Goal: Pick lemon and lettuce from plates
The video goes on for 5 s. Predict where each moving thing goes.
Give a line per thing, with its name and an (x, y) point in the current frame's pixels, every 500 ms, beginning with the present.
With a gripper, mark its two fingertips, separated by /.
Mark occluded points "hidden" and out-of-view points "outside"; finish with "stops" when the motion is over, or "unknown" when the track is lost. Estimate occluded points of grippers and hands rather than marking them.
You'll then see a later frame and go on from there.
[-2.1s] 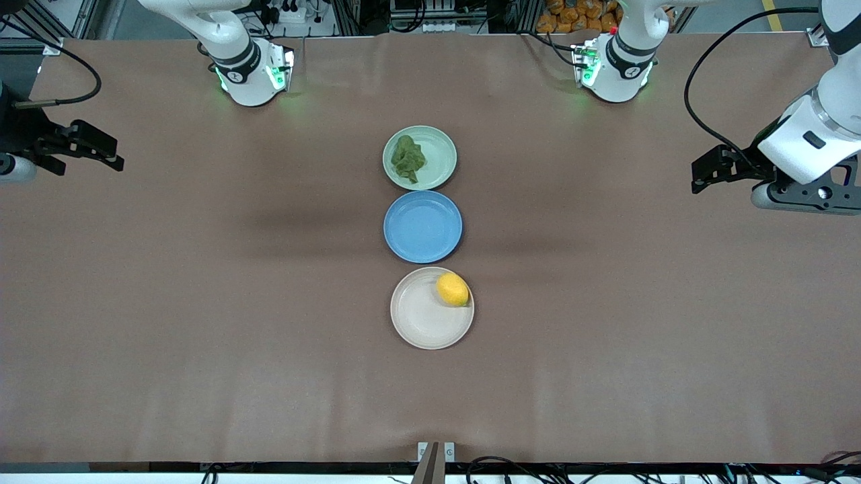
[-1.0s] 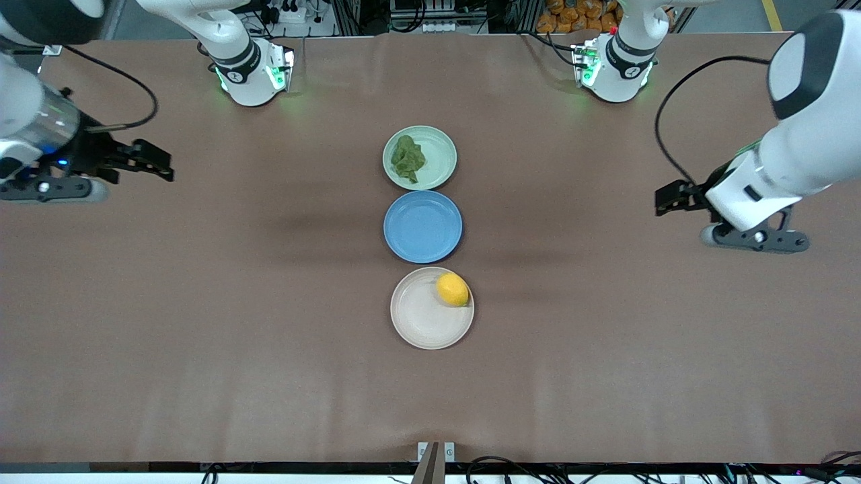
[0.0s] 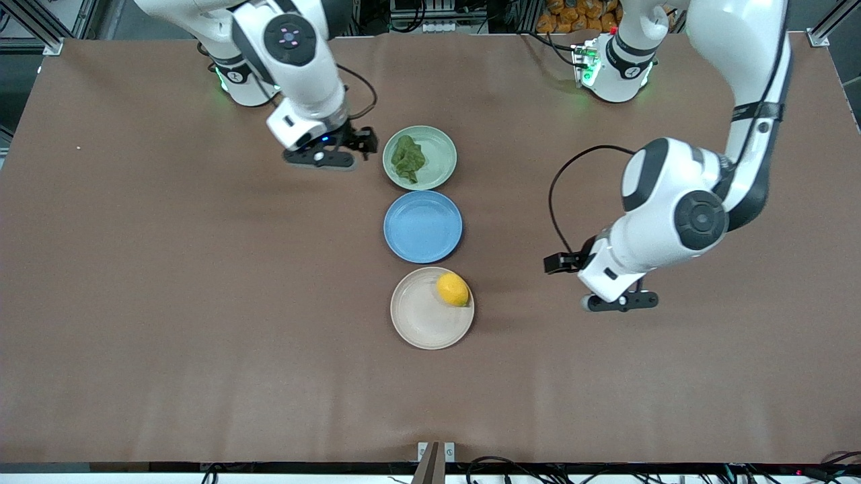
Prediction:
green lettuce leaf: (408, 159) (408, 159) (408, 159) (408, 159) (408, 159) (408, 161) (409, 168) (386, 171) (292, 204) (214, 244) (194, 269)
robot's left gripper: (549, 271)/(589, 268) (508, 296)/(544, 287) (464, 301)/(498, 290) (463, 302)/(497, 289) (461, 304)/(493, 288) (447, 302)/(478, 288) (447, 306)/(478, 293) (442, 302)/(474, 289) (439, 300)/(470, 287) (439, 297)/(463, 288) (439, 300)/(463, 291)
robot's right gripper: (325, 153)/(366, 156) (380, 129)/(415, 131) (391, 135)/(424, 136) (391, 144)/(422, 144) (394, 148)/(422, 148) (395, 155)/(416, 155) (406, 163)/(407, 163) (377, 156)/(378, 156) (289, 186)/(290, 186) (192, 230)/(193, 230) (198, 260)/(199, 260)

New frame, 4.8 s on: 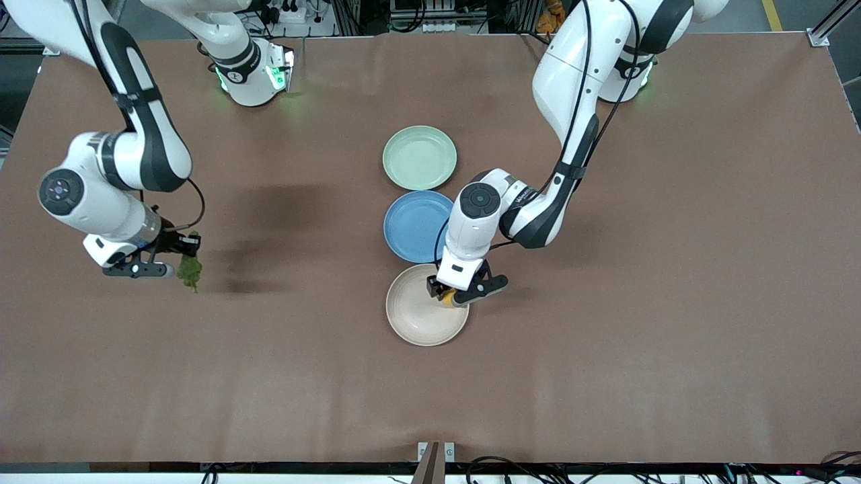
green lettuce leaf: (190, 266) (200, 274) (210, 281) (218, 276) stops
yellow lemon: (447, 290) (454, 299) (460, 307) (462, 308) (466, 309) (476, 309) (487, 308) (510, 305) (572, 305) (627, 298) (643, 282)
beige plate: (428, 305) (432, 313) (436, 321) (439, 324) stops
robot's left gripper: (439, 298)/(463, 288) (442, 307)/(467, 297) (446, 311)/(471, 300) (446, 314)/(470, 301) (449, 316)/(469, 300) (451, 318)/(471, 302) (463, 322)/(483, 306) (496, 317)/(519, 302) (563, 318)/(587, 308) (619, 307)/(645, 303) (634, 288)/(660, 285)
robot's right gripper: (191, 252)/(192, 252) (204, 267)/(207, 267) (185, 273)/(209, 274) (154, 270)/(191, 272) (153, 269)/(190, 271) (154, 269)/(191, 271) (154, 269)/(191, 271) (151, 271)/(189, 273) (118, 257)/(160, 259) (81, 236)/(127, 238) (48, 202)/(99, 205)

